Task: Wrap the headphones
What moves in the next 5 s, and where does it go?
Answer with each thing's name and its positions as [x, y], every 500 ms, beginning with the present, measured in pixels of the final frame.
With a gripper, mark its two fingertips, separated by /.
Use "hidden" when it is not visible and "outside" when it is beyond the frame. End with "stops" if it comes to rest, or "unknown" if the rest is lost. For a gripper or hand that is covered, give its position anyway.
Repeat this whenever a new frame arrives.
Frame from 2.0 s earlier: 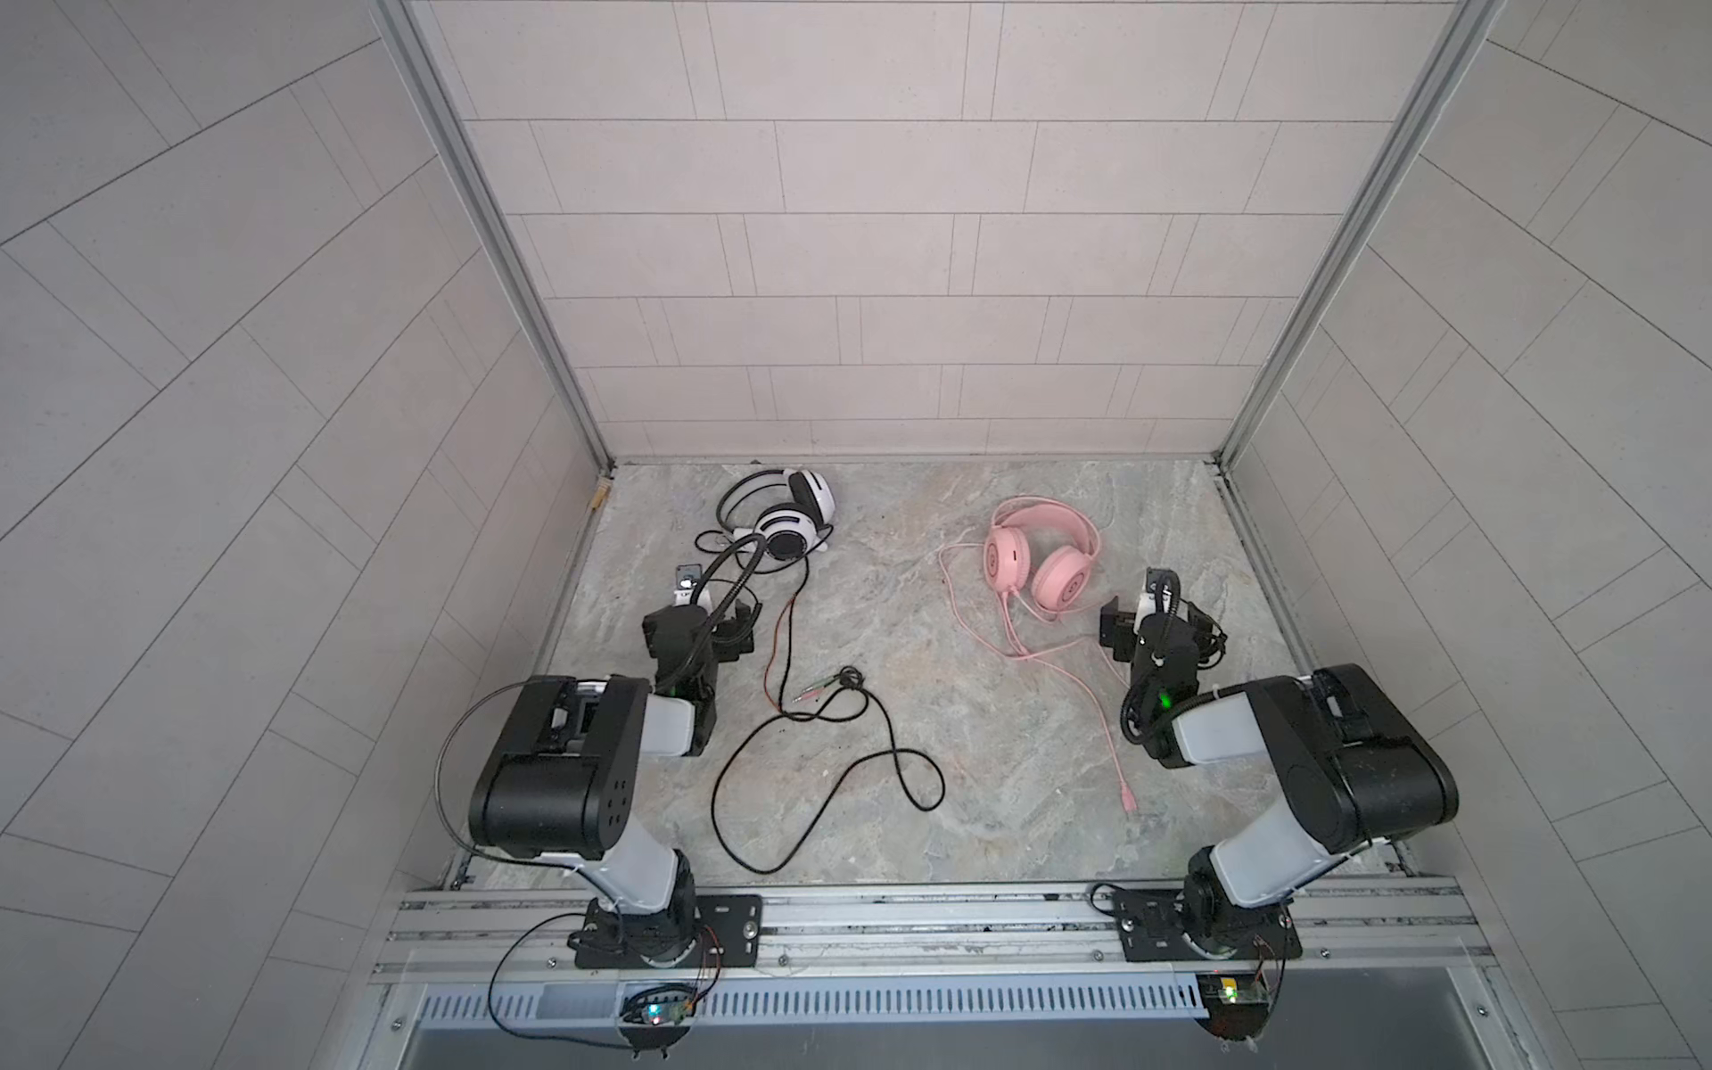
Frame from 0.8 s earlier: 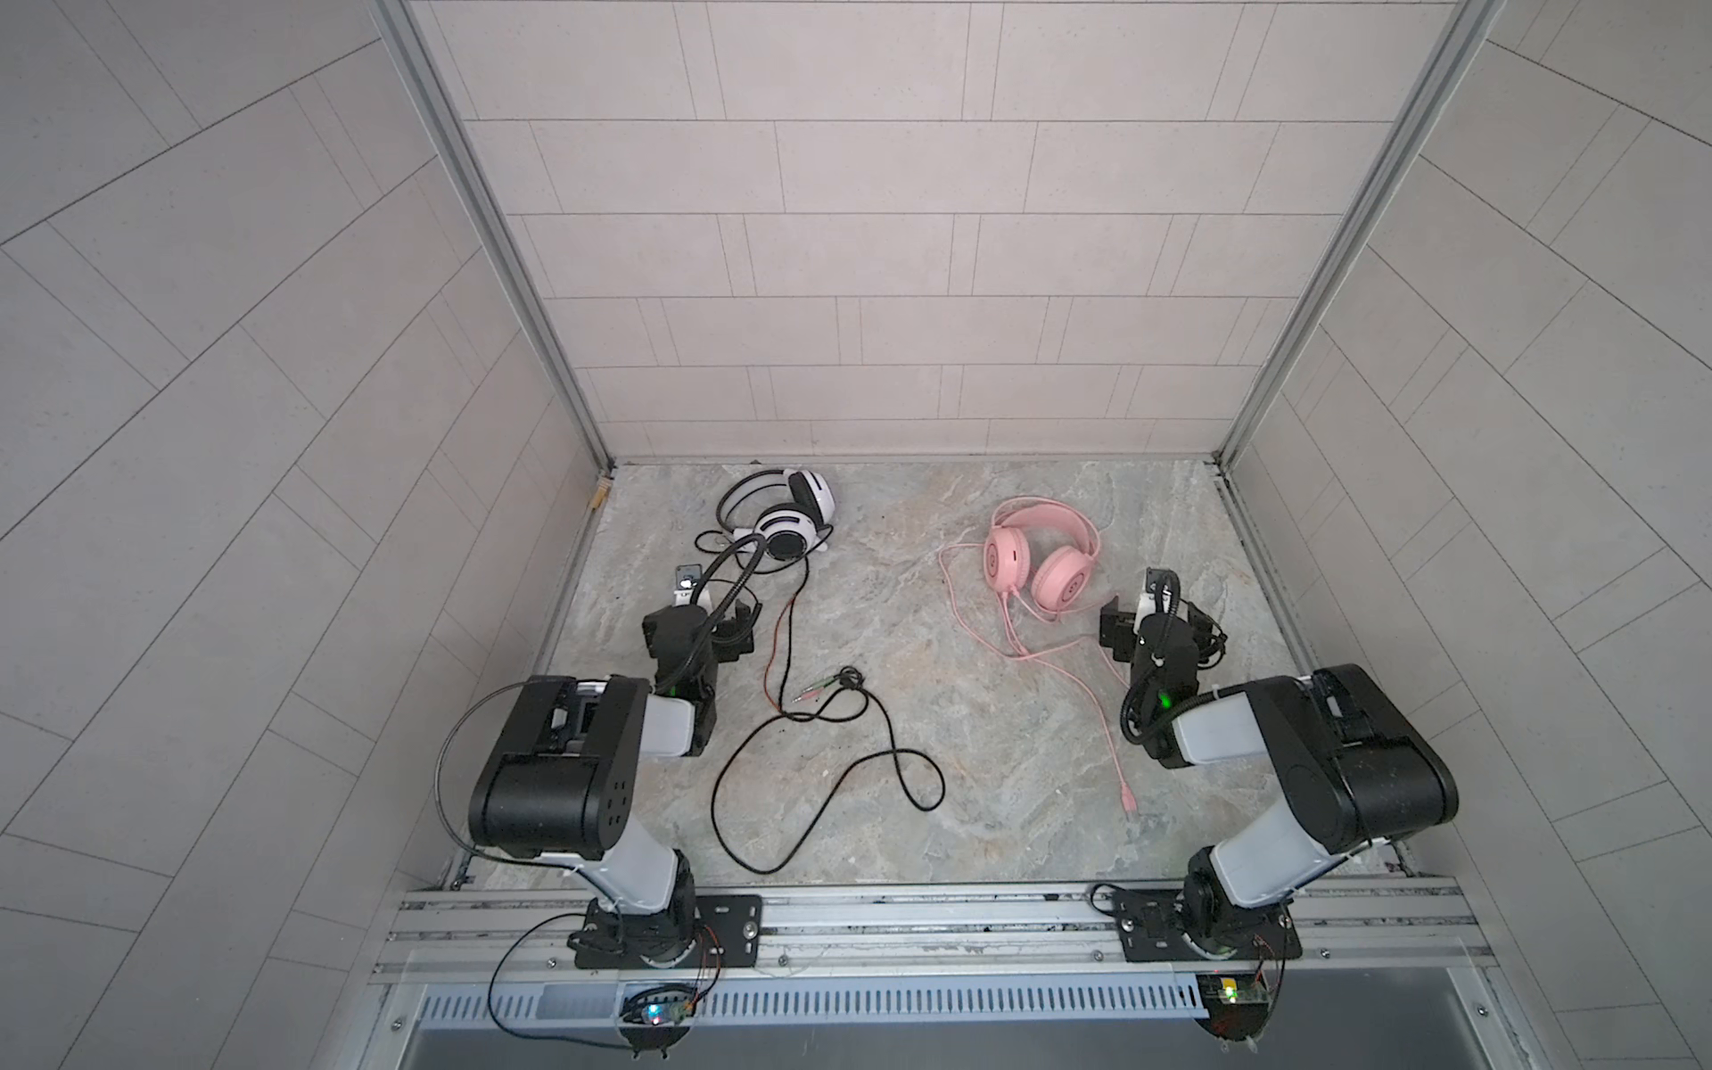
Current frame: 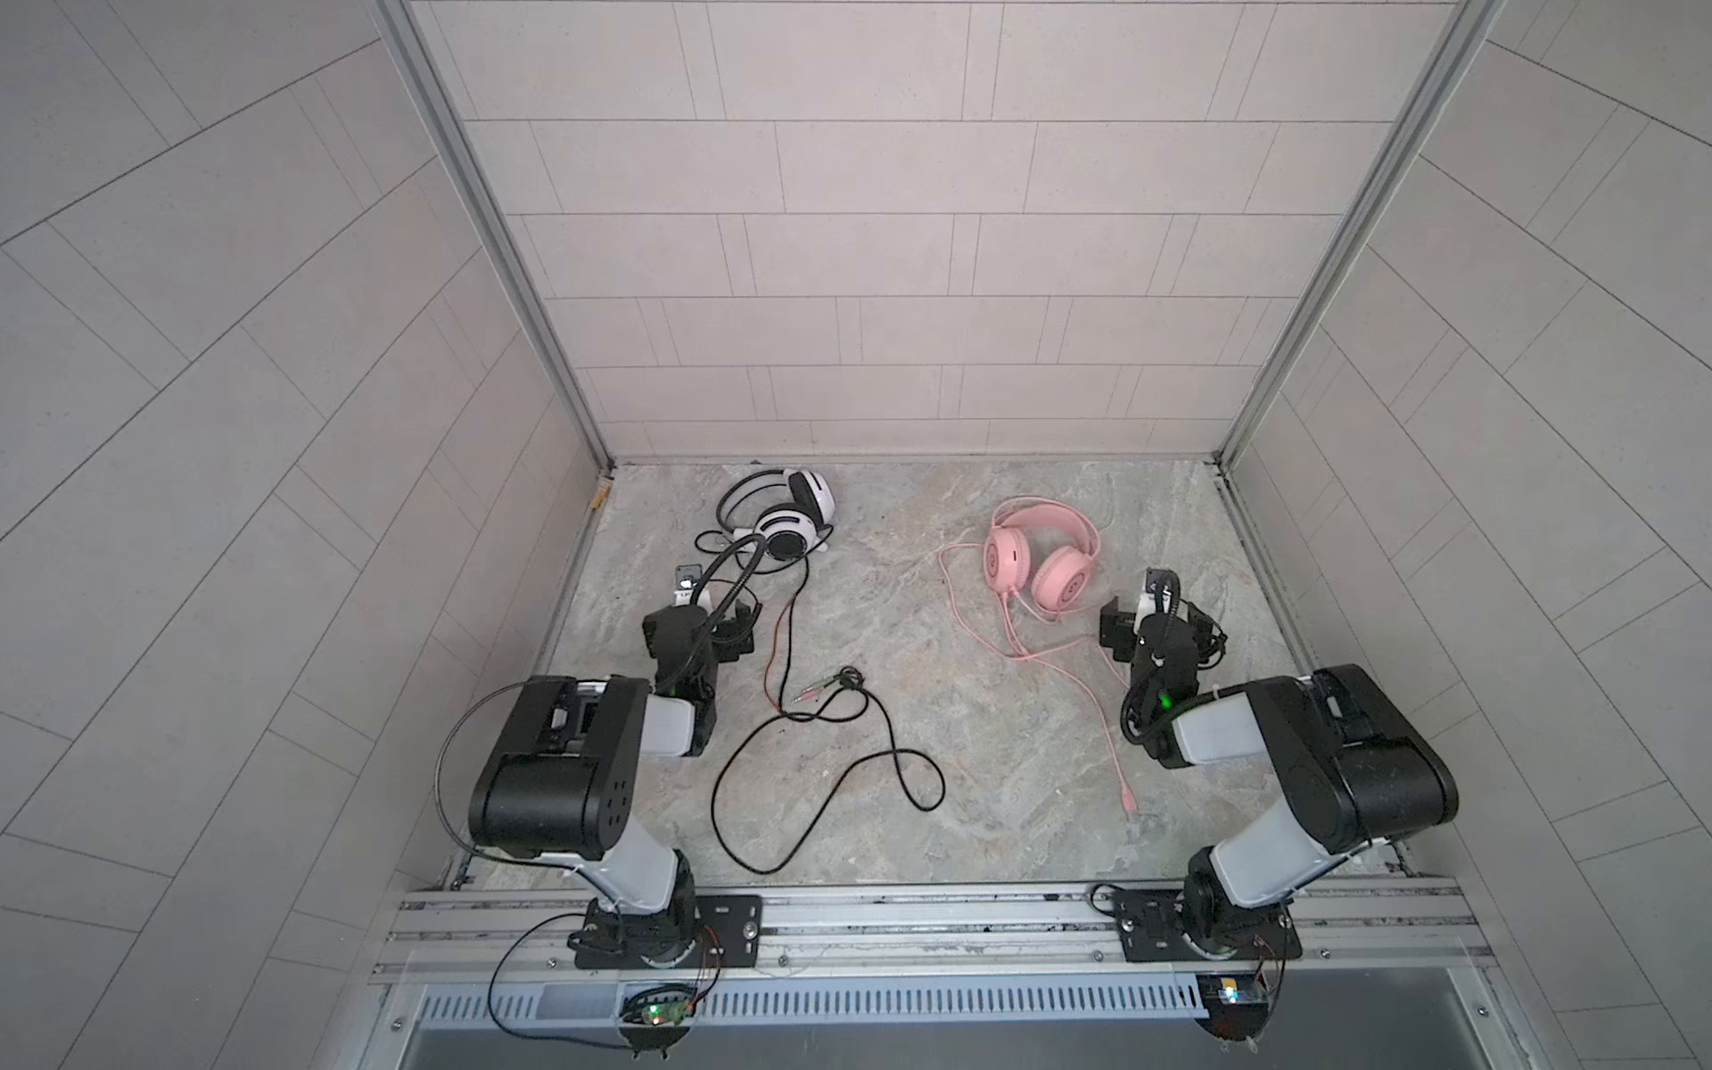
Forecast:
pink headphones with cable: [1038, 562] [1038, 562] [1038, 562] [1038, 562] [1037, 561] [1030, 559] [1023, 564] [1010, 568] [966, 572] [937, 576] [926, 582]
left gripper: [733, 615]/[749, 623] [733, 615]/[749, 623] [728, 580]/[746, 601] [764, 541]/[783, 571] [882, 465]/[890, 486] [905, 501]/[913, 519] [907, 506]/[915, 525] [907, 511]/[915, 529] [909, 514]/[915, 532] [902, 525]/[904, 547] [887, 544]/[884, 568]
right gripper: [1105, 626]/[1118, 613] [1105, 626]/[1118, 613] [1112, 596]/[1128, 572] [1090, 565]/[1103, 541] [1057, 551]/[1068, 524] [1032, 566]/[1045, 537] [1028, 569]/[1043, 543] [1034, 571]/[1046, 546] [1011, 565]/[1025, 543] [978, 563]/[996, 539] [967, 564]/[983, 540]

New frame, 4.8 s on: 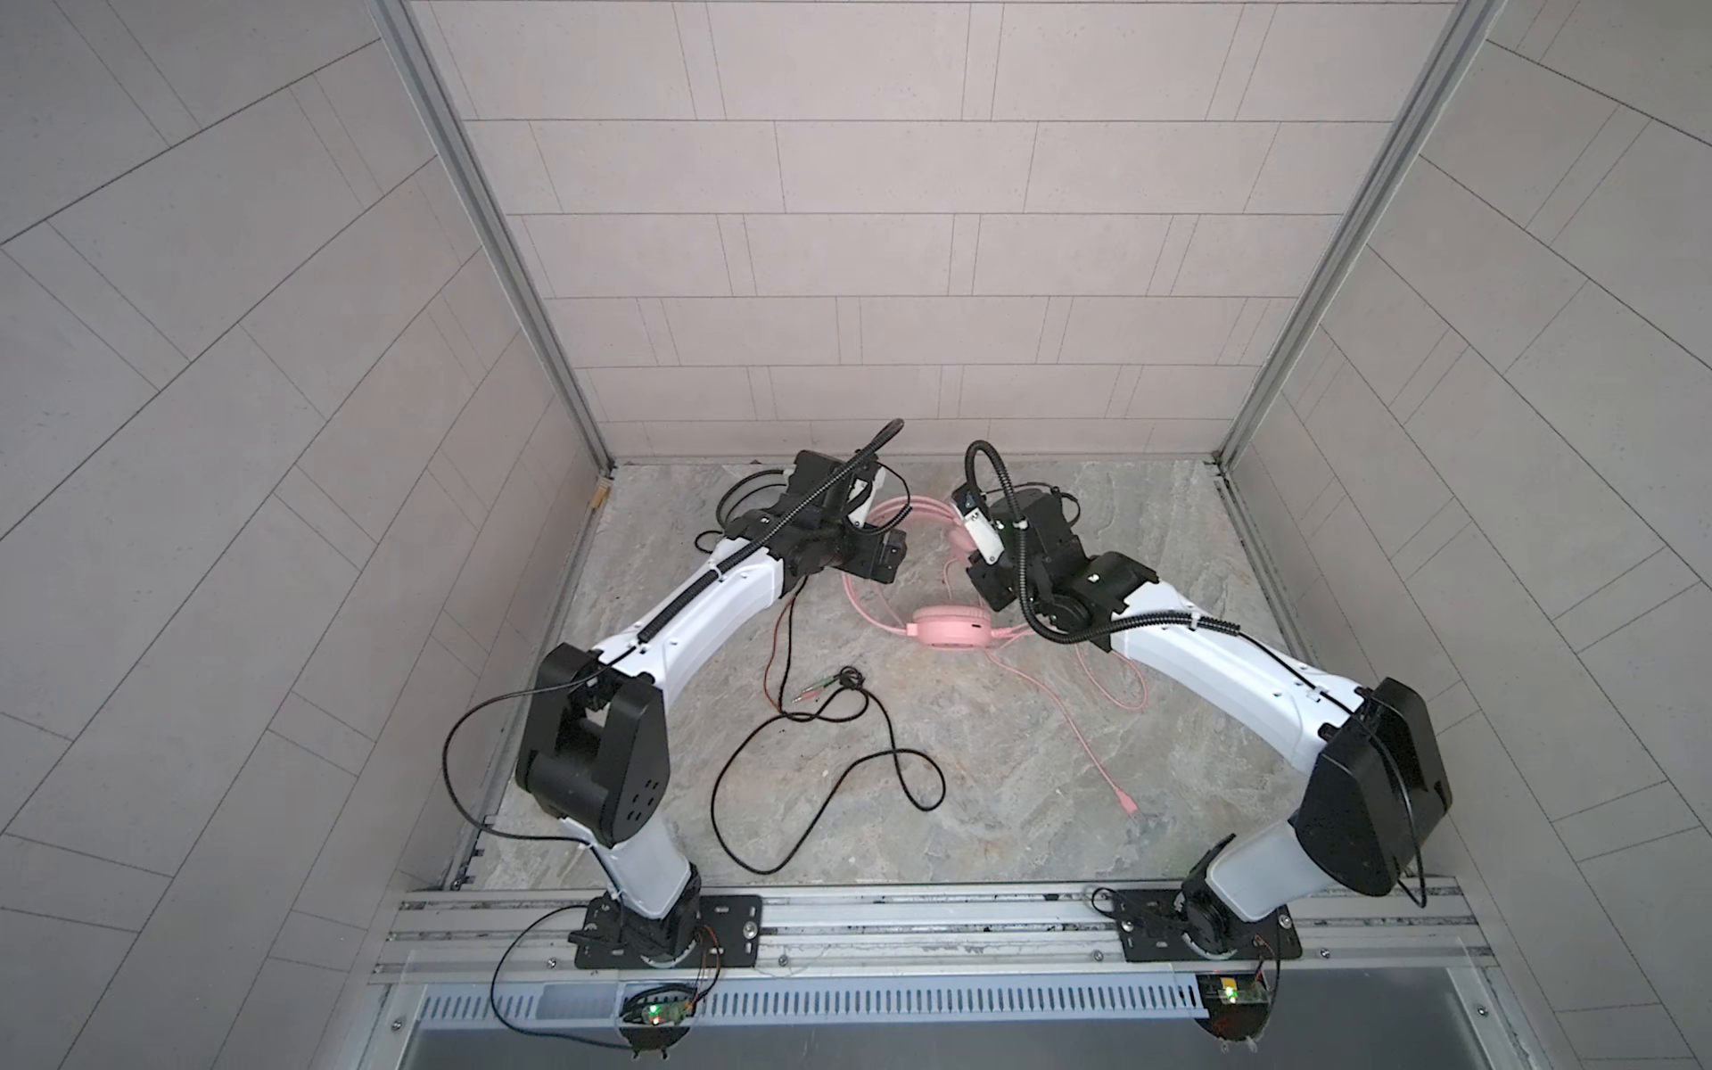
pink headphones with cable: [931, 580] [919, 583] [907, 586] [898, 585] [853, 578] [822, 561] [823, 467] [824, 430] [822, 402] [823, 399] [839, 419]
left gripper: [893, 543]/[891, 570] [877, 544]/[875, 564] [861, 546]/[859, 559] [850, 541]/[849, 554] [805, 536]/[806, 549] [768, 517]/[770, 531] [756, 425]/[759, 439] [752, 390]/[755, 403] [745, 360]/[748, 373] [746, 361]/[749, 374] [764, 397]/[766, 411]
right gripper: [968, 564]/[984, 540] [966, 563]/[982, 540] [963, 562]/[979, 540] [951, 562]/[973, 539] [1018, 551]/[1026, 526] [1046, 561]/[1039, 540] [1005, 607]/[996, 590] [939, 646]/[931, 632] [893, 638]/[888, 624] [903, 647]/[901, 638] [896, 660]/[896, 651]

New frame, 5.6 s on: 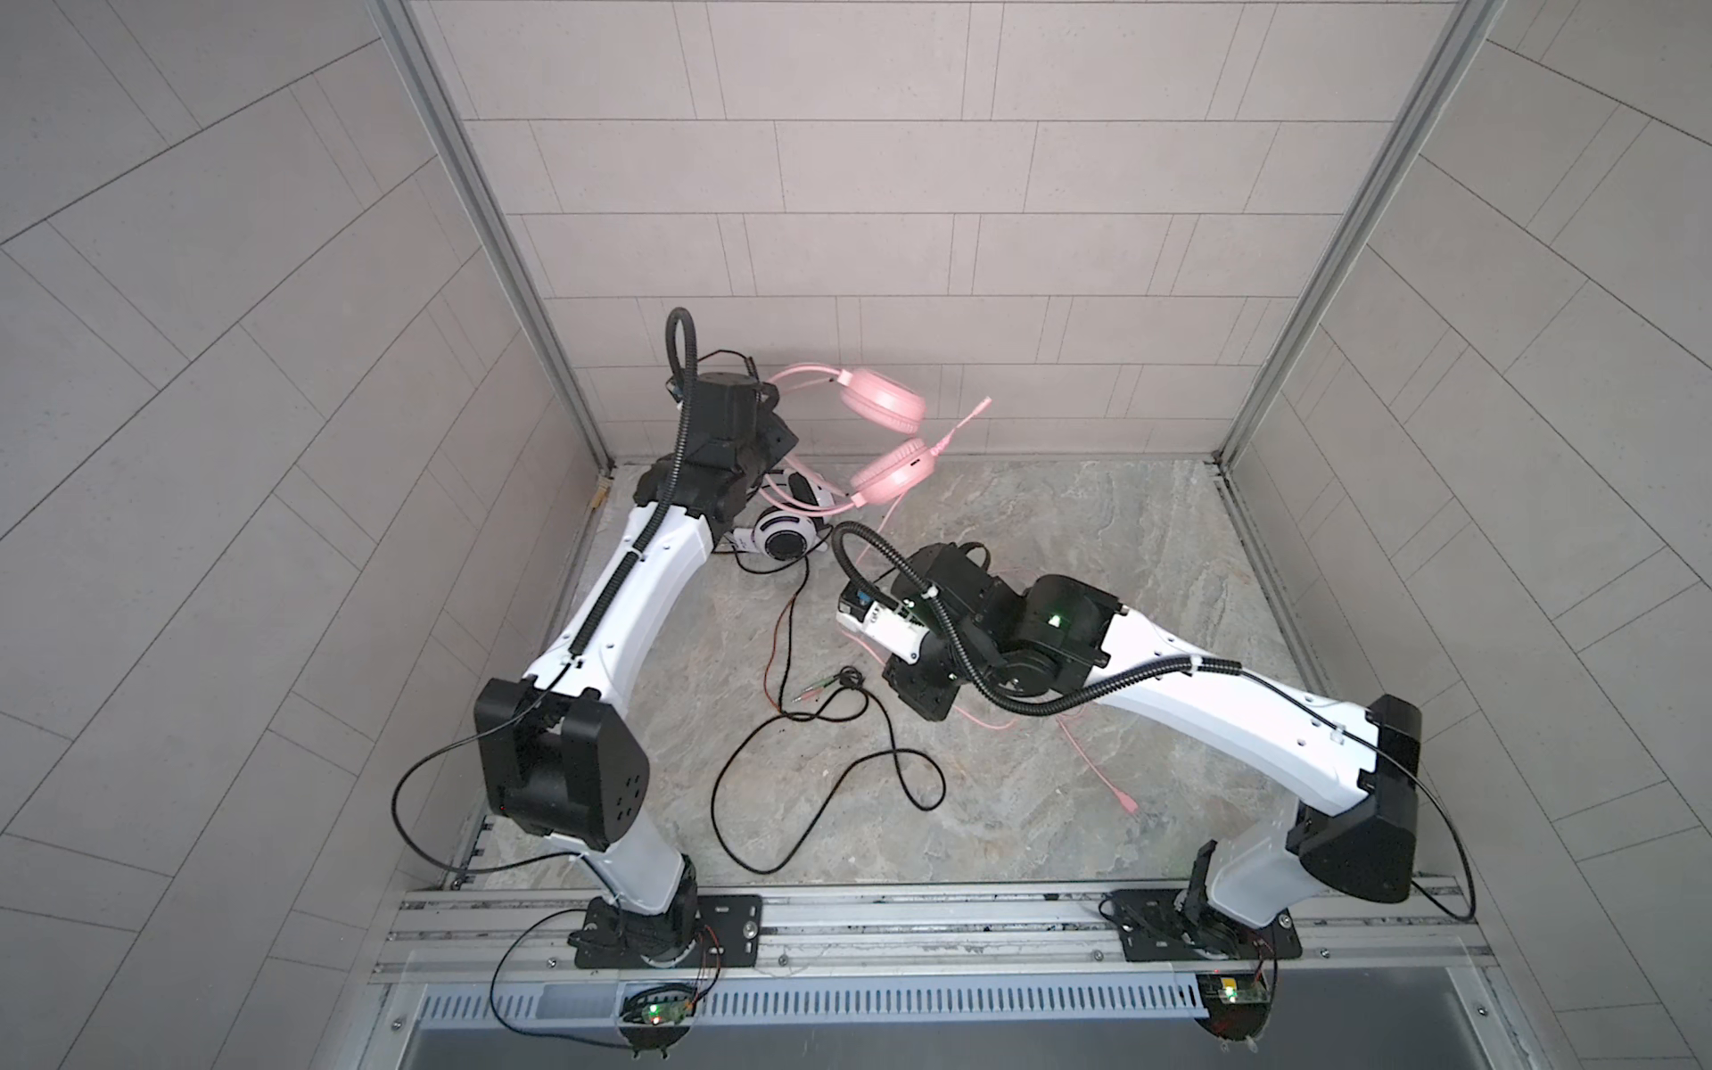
pink headphones with cable: [859, 444] [882, 526] [901, 581] [915, 586] [923, 586] [923, 580] [901, 599] [886, 620] [869, 636] [843, 629] [832, 621]
left gripper: [786, 441]/[786, 455] [823, 490]/[822, 503] [858, 521]/[855, 534] [882, 520]/[879, 531] [897, 515]/[894, 526] [899, 506]/[896, 516] [873, 531]/[870, 542] [856, 554]/[850, 565] [836, 573]/[828, 584] [805, 574]/[797, 584] [791, 567]/[783, 578]
right gripper: [888, 677]/[891, 666] [947, 583]/[949, 572] [997, 523]/[1000, 512] [1006, 529]/[1008, 518] [1005, 537]/[1007, 526] [990, 548]/[990, 538] [999, 563]/[996, 551] [1001, 573]/[999, 559] [1005, 588]/[1003, 572] [1007, 628]/[1011, 610] [978, 665]/[1006, 630]

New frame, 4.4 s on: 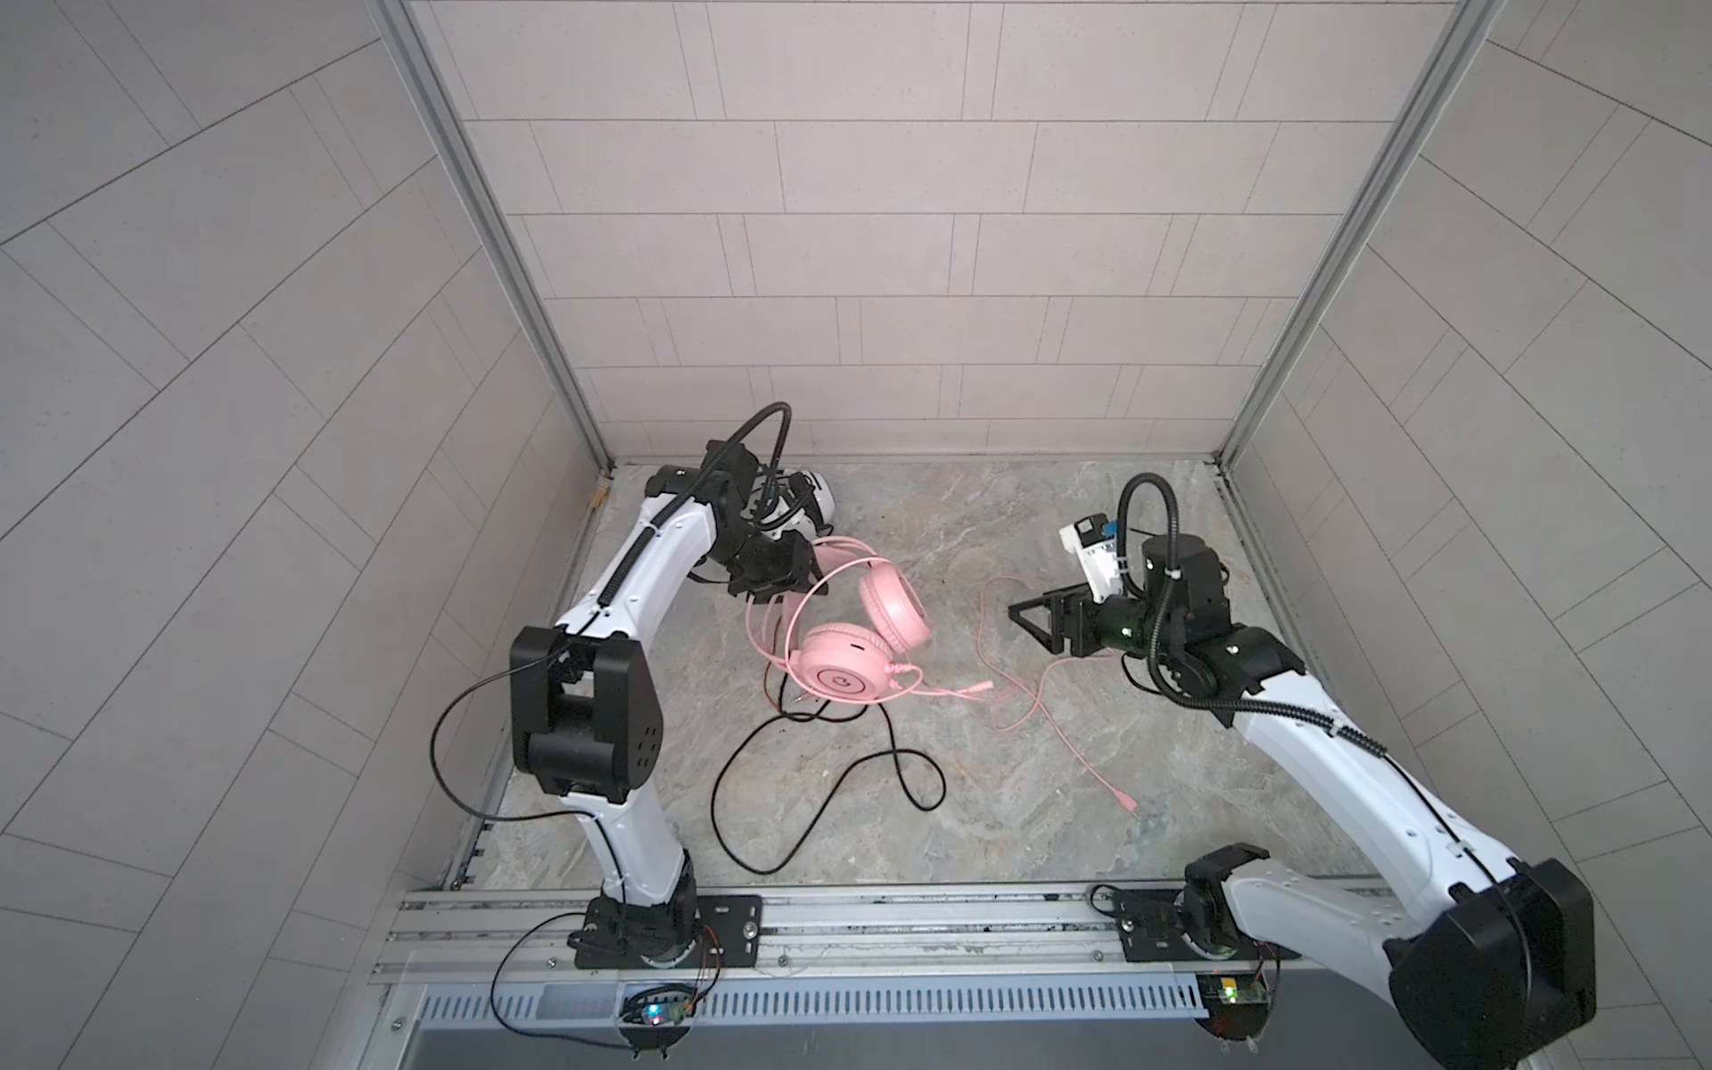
pink headphones with cable: [845, 631] [832, 621] [830, 621] [828, 622] [827, 623] [828, 613] [842, 576] [850, 544] [866, 516] [877, 499] [887, 485]
left gripper: [808, 575]/[800, 586] [792, 567]/[784, 578] [790, 567]/[782, 578] [788, 567]/[780, 578] [786, 567]/[778, 578] [792, 557]/[784, 568] [809, 520]/[806, 532] [817, 494]/[815, 507] [816, 475]/[816, 488] stops
right gripper: [1014, 618]/[1011, 605] [979, 669]/[1009, 631] [975, 651]/[995, 622] [970, 633]/[982, 613] [966, 615]/[968, 605] [999, 605]/[1002, 595] [1009, 628]/[1012, 618] [1011, 629]/[1014, 618] [975, 641]/[977, 631] [933, 645]/[935, 635] [891, 645]/[894, 636]

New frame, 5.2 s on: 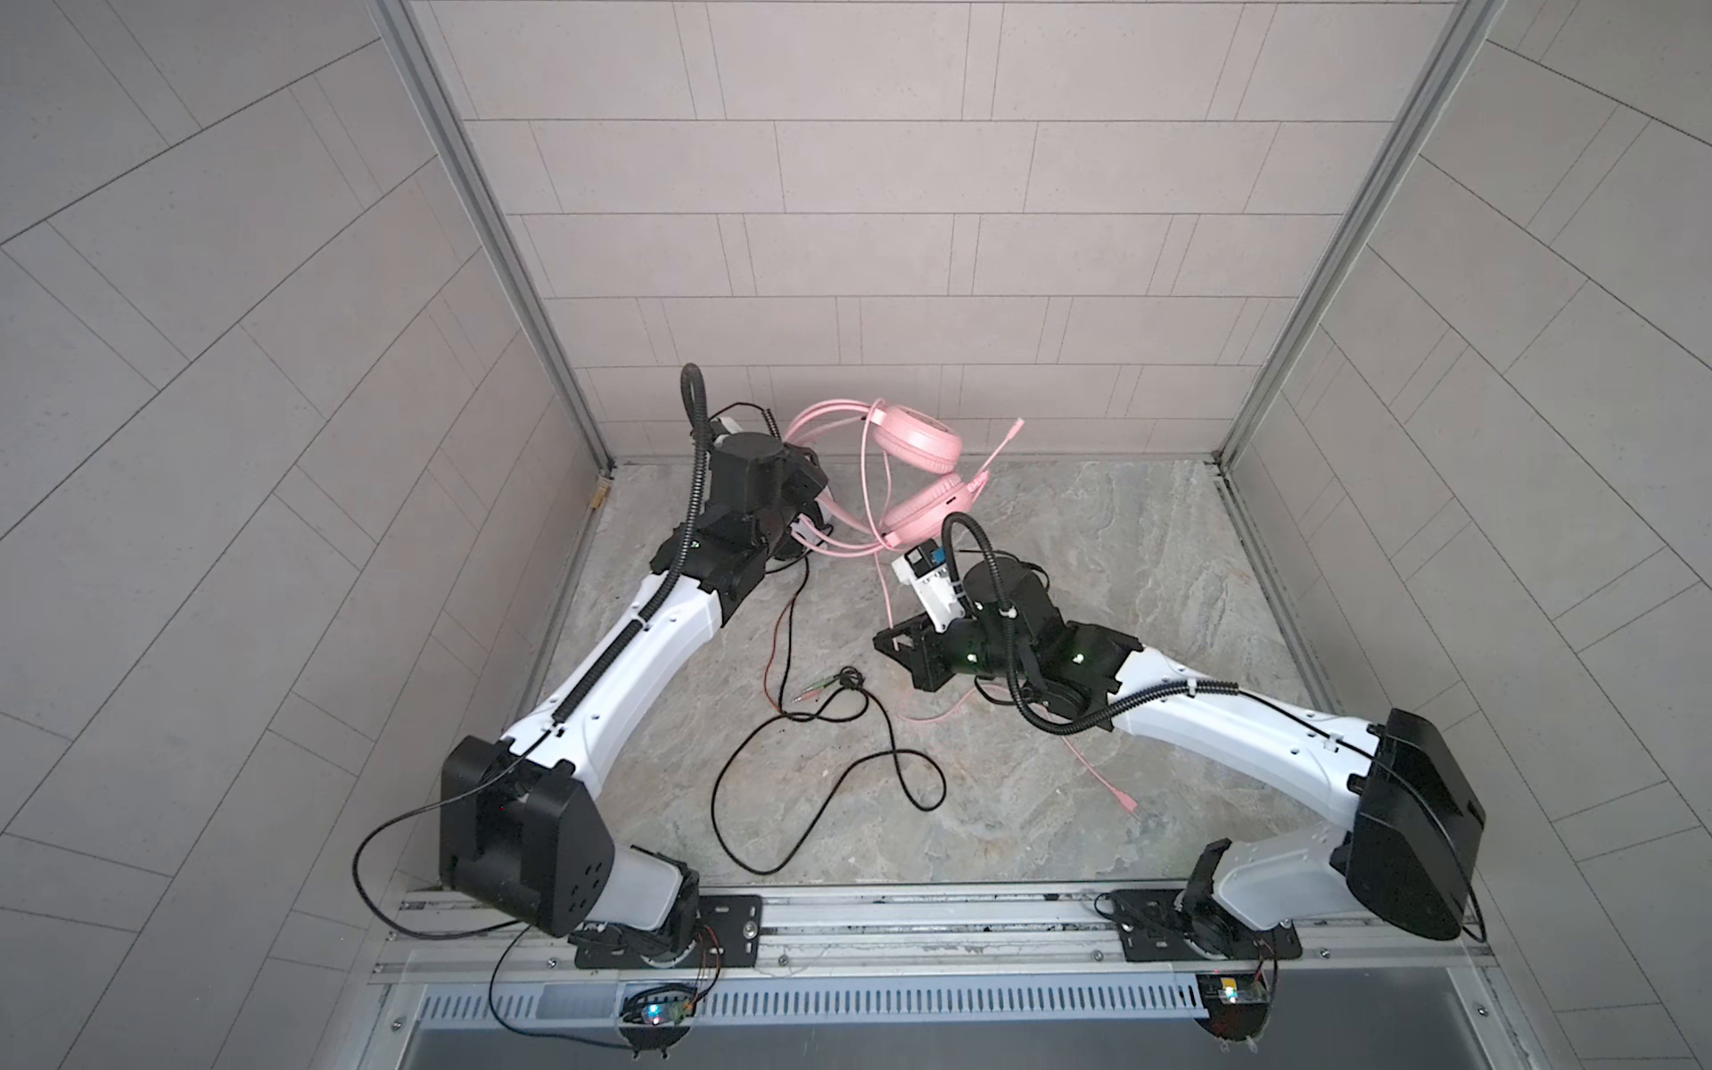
pink headphones with cable: [891, 479] [885, 543] [887, 555] [889, 566] [891, 578] [891, 578] [885, 564] [885, 474] [914, 504] [934, 541] [942, 589]
left gripper: [824, 481]/[824, 495] [827, 519]/[824, 532] [830, 526]/[827, 539] [834, 533]/[829, 547] [837, 540]/[832, 554] [837, 540]/[832, 554] [832, 524]/[827, 538] [827, 457]/[824, 471] [857, 483]/[852, 496] [880, 511]/[874, 524] [892, 544]/[884, 556]
right gripper: [875, 645]/[877, 637] [904, 613]/[909, 602] [961, 638]/[965, 623] [1018, 663]/[1020, 645] [1075, 687]/[1075, 666] [1062, 661]/[1065, 645] [1065, 650]/[1065, 639] [995, 690]/[998, 682] [985, 635]/[989, 625] [1008, 559]/[1013, 549] [1078, 454]/[1084, 443]

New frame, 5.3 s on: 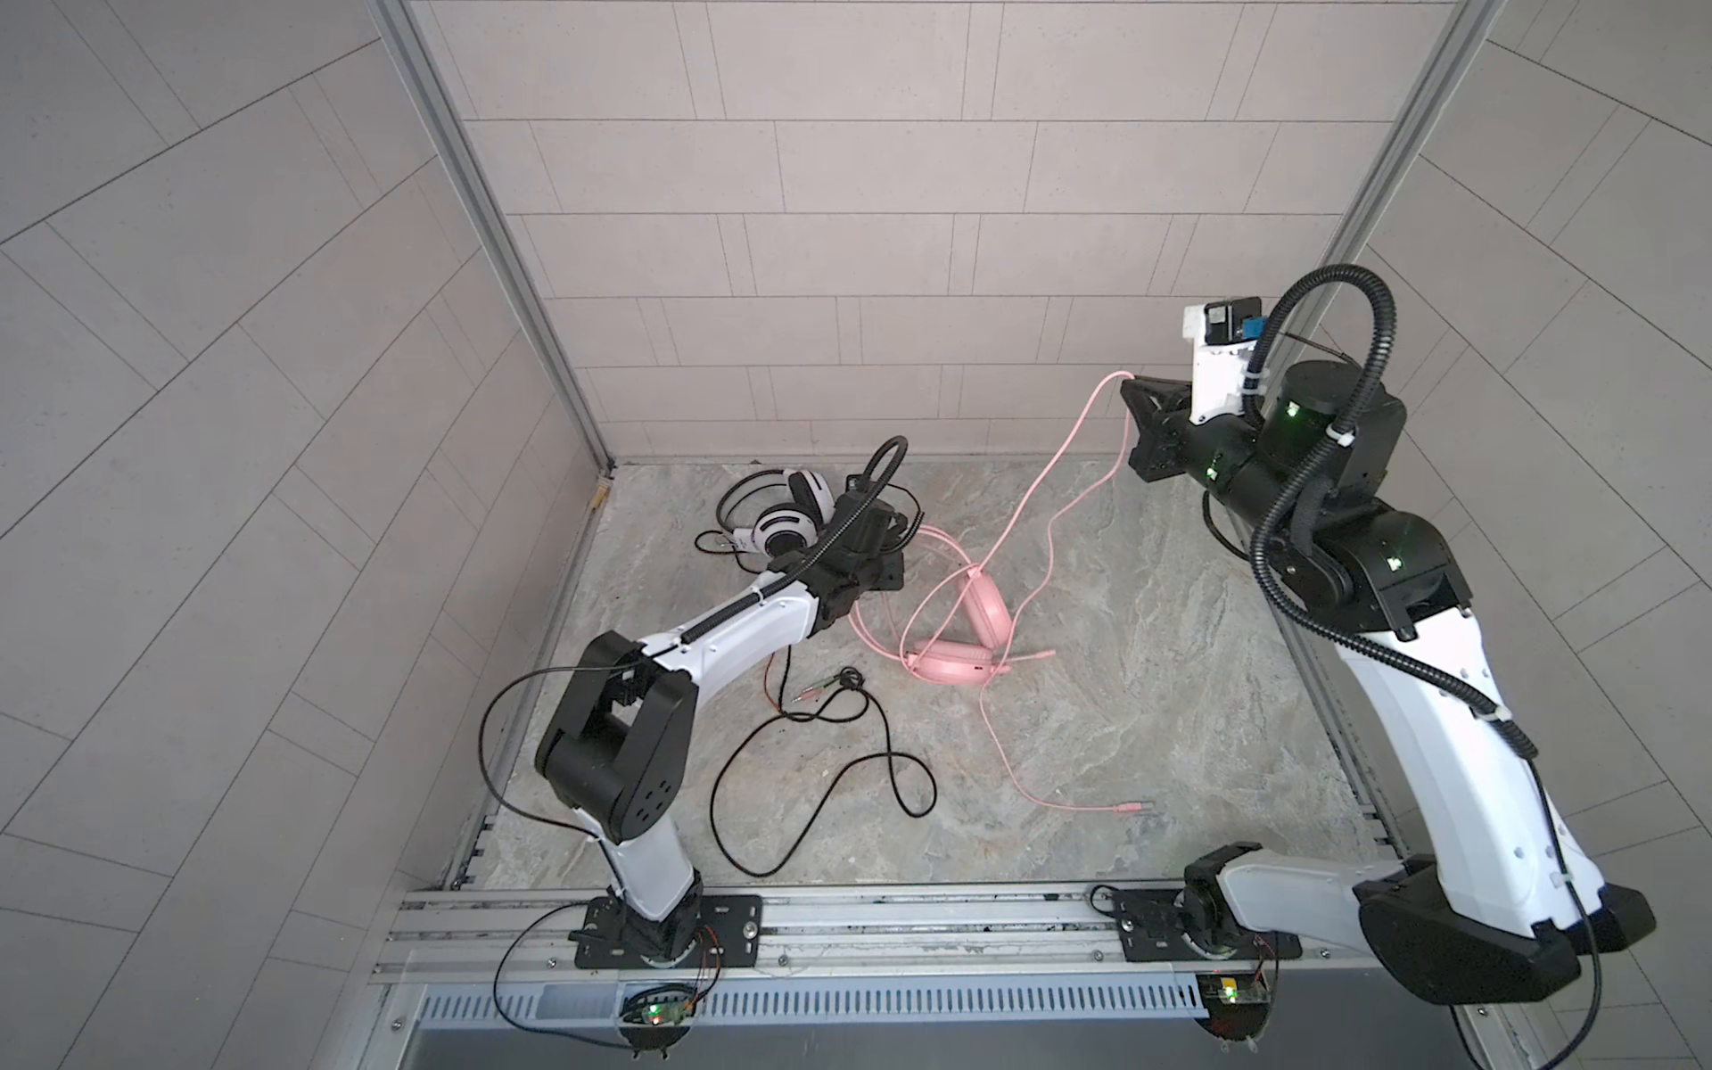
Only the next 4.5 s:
pink headphones with cable: [947, 618] [951, 637] [943, 629] [941, 594] [952, 551] [933, 549] [894, 547] [879, 548] stops
left gripper: [899, 564]/[891, 575] [916, 564]/[908, 575] [909, 548]/[903, 560] [904, 513]/[898, 526] [911, 466]/[908, 480] [888, 470]/[885, 484] [846, 480]/[844, 493] [831, 484]/[828, 497] stops
right gripper: [1121, 391]/[1126, 380] [1106, 389]/[1109, 378] [1093, 455]/[1095, 444] [1058, 541]/[1060, 530] [1015, 573]/[1015, 563] [1007, 567]/[1007, 556] [1031, 597]/[1027, 582] [1008, 624]/[1024, 601] [1000, 629]/[1025, 605] [988, 630]/[1000, 614]

